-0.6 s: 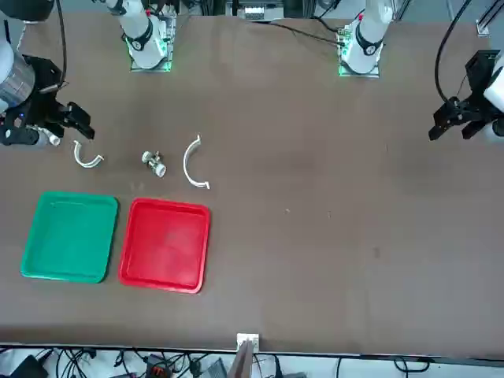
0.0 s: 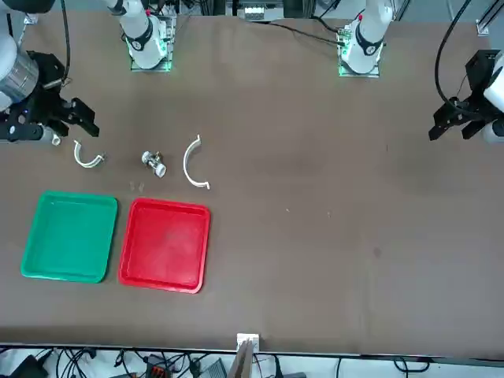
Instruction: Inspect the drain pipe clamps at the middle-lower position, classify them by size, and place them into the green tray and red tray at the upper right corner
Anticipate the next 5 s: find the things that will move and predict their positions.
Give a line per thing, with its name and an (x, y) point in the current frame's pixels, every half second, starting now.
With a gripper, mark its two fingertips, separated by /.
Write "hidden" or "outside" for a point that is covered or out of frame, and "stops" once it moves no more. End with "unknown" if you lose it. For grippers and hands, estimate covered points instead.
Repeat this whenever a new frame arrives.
large white pipe clamp: (195, 162) (195, 162) (195, 162) (195, 162) (195, 162) (195, 162) (196, 165) (191, 175) (172, 193) (162, 227) (163, 238)
left gripper: (97, 135)/(65, 134) (138, 138)/(112, 137) (179, 141)/(158, 139) (192, 152)/(174, 150) (194, 162)/(179, 161) (194, 165)/(181, 163) (192, 167)/(184, 165) (186, 173)/(179, 172) (165, 188)/(158, 187) (153, 222)/(146, 221) (147, 227)/(135, 225)

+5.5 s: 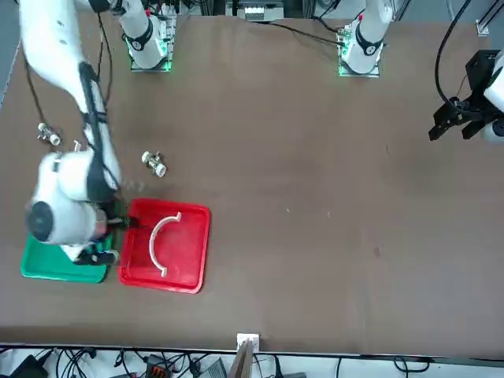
small white pipe clamp: (87, 155) (87, 155) (87, 155) (87, 155) (89, 153) (88, 153) (71, 165) (63, 199) (71, 224) (76, 228) (79, 230)
left gripper: (137, 223)/(120, 221) (95, 185)/(73, 186) (89, 155)/(74, 165) (92, 151)/(78, 163) (90, 152)/(80, 161) (84, 157)/(78, 162) (66, 170)/(60, 174) (58, 204)/(52, 208) (60, 224)/(49, 230) (54, 218)/(31, 226) (49, 213)/(18, 224)

